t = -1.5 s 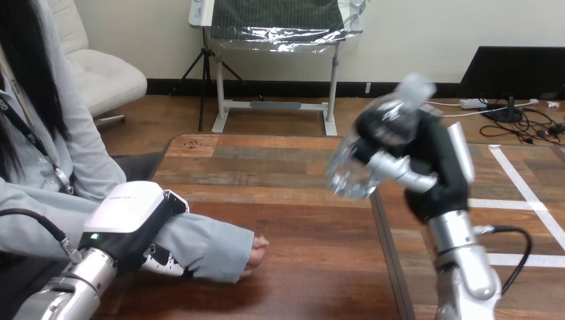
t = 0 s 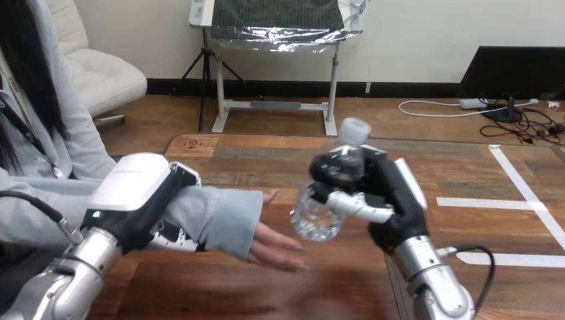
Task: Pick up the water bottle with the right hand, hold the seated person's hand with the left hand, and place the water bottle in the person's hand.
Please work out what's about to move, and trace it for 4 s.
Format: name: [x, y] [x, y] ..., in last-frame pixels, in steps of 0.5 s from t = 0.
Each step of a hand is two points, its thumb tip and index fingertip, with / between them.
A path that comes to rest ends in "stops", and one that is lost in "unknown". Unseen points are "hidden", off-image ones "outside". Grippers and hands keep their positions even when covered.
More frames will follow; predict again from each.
clear plastic water bottle: [333, 181] [311, 187] [297, 185] [296, 185] [296, 188] [295, 185] [293, 180] [292, 175] [290, 170]
left robot hand: [203, 247]/[199, 191] [212, 239]/[208, 184] [215, 239]/[211, 184] [216, 239]/[213, 184] [216, 239]/[213, 183] [217, 238]/[214, 182] [222, 241]/[219, 173] [228, 245]/[225, 164] [234, 249]/[231, 154]
right robot hand: [313, 191]/[313, 167] [289, 199]/[290, 175] [274, 200]/[278, 173] [271, 202]/[277, 173] [272, 205]/[279, 176] [271, 204]/[278, 174] [271, 202]/[274, 163] [271, 200]/[270, 151] [272, 198]/[266, 139]
human hand: [277, 191]/[305, 249] [286, 190]/[311, 240] [282, 192]/[304, 232] [280, 193]/[302, 231] [278, 195]/[300, 233] [277, 194]/[298, 233] [277, 193]/[300, 228] [277, 192]/[303, 223] [277, 191]/[306, 218]

